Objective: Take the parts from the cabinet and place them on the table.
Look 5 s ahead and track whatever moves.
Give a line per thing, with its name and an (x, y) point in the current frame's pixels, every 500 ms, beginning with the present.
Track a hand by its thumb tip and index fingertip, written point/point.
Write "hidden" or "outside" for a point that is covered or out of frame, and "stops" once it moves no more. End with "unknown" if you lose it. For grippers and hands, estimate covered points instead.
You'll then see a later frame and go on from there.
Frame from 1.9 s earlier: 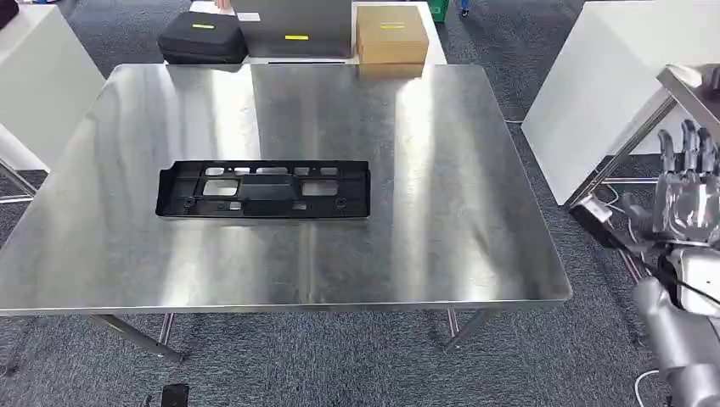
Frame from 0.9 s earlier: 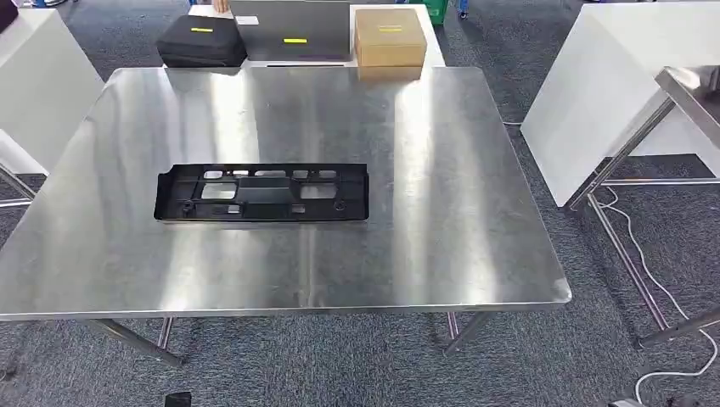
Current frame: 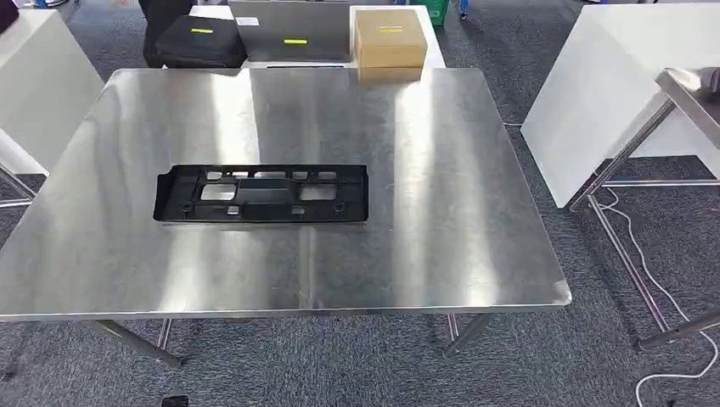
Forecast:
black plastic license plate holder: (262, 193) (262, 193) (262, 193) (219, 199) (191, 205) hidden hidden hidden hidden hidden hidden
human hand on the right: outside (125, 64)/(138, 72) (162, 165)/(182, 173) (115, 182)/(131, 189) (76, 202)/(95, 206) outside outside outside outside outside outside
human hand on the left: outside (89, 33)/(90, 44) (31, 63)/(37, 73) outside outside outside outside outside outside outside outside

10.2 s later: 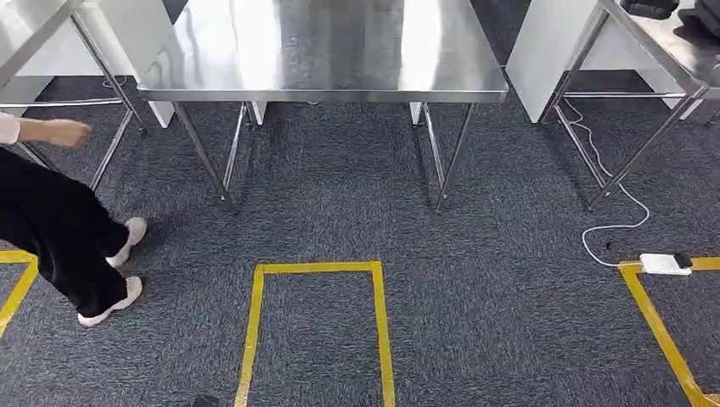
human hand on the right: outside (116, 60)/(123, 57) outside (170, 28)/(172, 25) (169, 16)/(172, 13) outside outside outside outside outside outside
human hand on the left: (90, 128)/(85, 138) (94, 132)/(87, 136) (130, 110)/(123, 114) (164, 85)/(158, 90) (159, 64)/(152, 66) (157, 51)/(151, 52) (162, 45)/(156, 48) (164, 50)/(159, 54) (147, 51)/(141, 53) (143, 42)/(136, 43) (145, 35)/(138, 36)

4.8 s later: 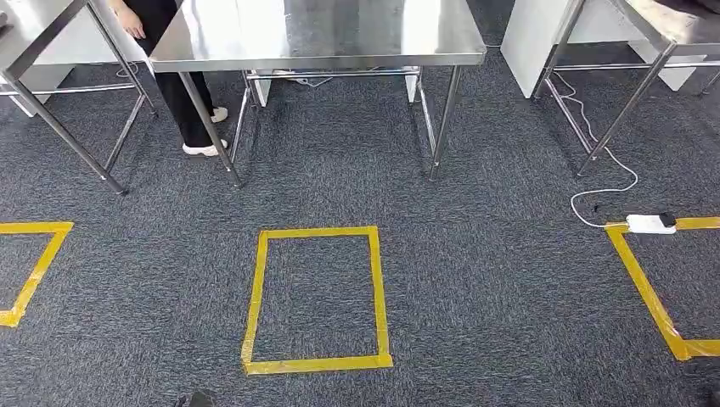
human hand on the left: (144, 36)/(137, 37) (147, 33)/(140, 34) (152, 30)/(146, 32) (161, 28)/(156, 30) (171, 26)/(165, 28) (155, 16)/(150, 18) (162, 11)/(156, 13) (161, 13)/(155, 16) (172, 11)/(166, 14) (183, 9)/(178, 12) (192, 8)/(187, 10)

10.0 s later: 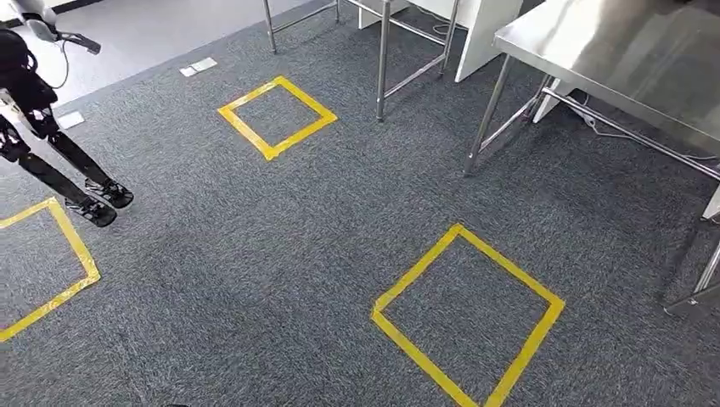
black plastic license plate holder: hidden hidden hidden hidden hidden hidden hidden hidden hidden (37, 135) (80, 121)

